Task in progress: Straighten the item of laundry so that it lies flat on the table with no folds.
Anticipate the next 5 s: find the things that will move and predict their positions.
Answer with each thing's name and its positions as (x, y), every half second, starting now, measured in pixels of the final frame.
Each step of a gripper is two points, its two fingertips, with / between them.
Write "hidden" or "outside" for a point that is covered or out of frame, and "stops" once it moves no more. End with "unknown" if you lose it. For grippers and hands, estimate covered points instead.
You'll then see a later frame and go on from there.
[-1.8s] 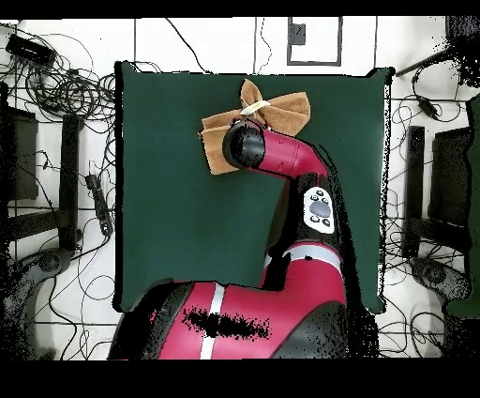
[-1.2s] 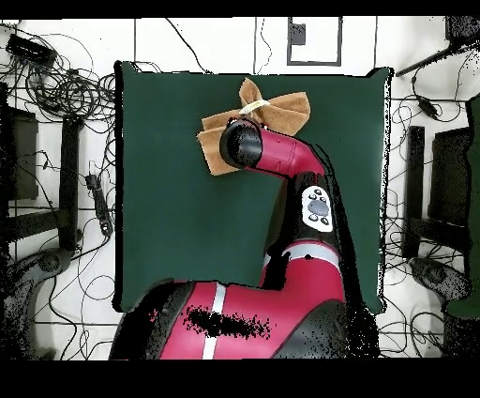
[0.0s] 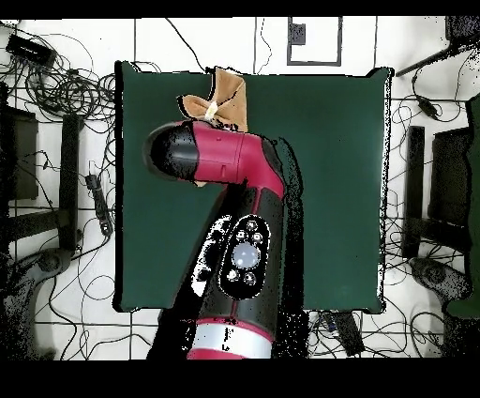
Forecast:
tan towel with white tag: (215, 125) (231, 119) (253, 119) (252, 133) (264, 141) (281, 136) (269, 133) (263, 137) stops
gripper: (222, 128)/(222, 128) (231, 124)/(231, 124) (250, 124)/(250, 124) (249, 136)/(249, 136) (262, 148)/(262, 148) (285, 140)/(285, 140) (271, 140)/(271, 140) (258, 148)/(258, 148) (255, 148)/(255, 148) (256, 147)/(256, 147) (250, 143)/(263, 146)

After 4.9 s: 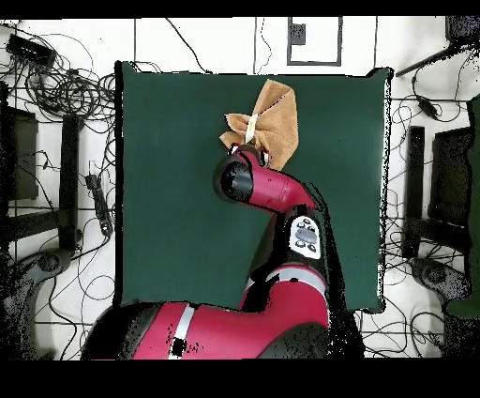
gripper: (255, 145)/(258, 146) (248, 142)/(262, 145) (248, 139)/(261, 142) (249, 133)/(263, 136) (250, 129)/(264, 132) (250, 128)/(264, 131) (255, 122)/(269, 125) (273, 121)/(287, 125) (271, 121)/(285, 125) (267, 120)/(281, 124) (254, 120)/(268, 123)

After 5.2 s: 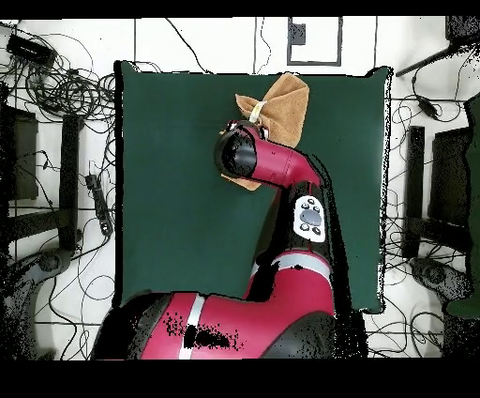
gripper: (247, 122)/(262, 125) (245, 123)/(259, 126) (246, 122)/(260, 125) (250, 121)/(264, 124) (255, 115)/(269, 119) (257, 106)/(272, 110) (258, 100)/(273, 104) (260, 101)/(275, 105) (274, 107)/(289, 111) (280, 116)/(294, 119) (273, 122)/(287, 124)

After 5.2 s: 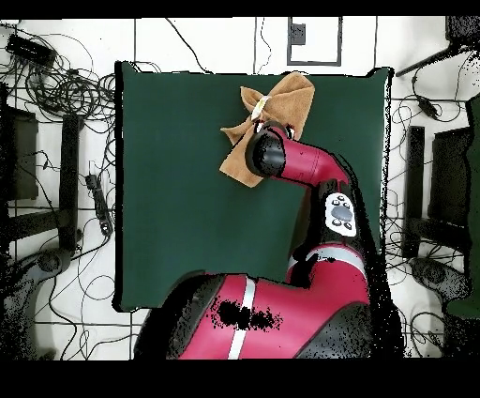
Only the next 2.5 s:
gripper: (273, 120)/(286, 123) (272, 120)/(286, 123) (271, 120)/(285, 123) (273, 120)/(273, 120) (273, 120)/(273, 120) (278, 122)/(278, 122)

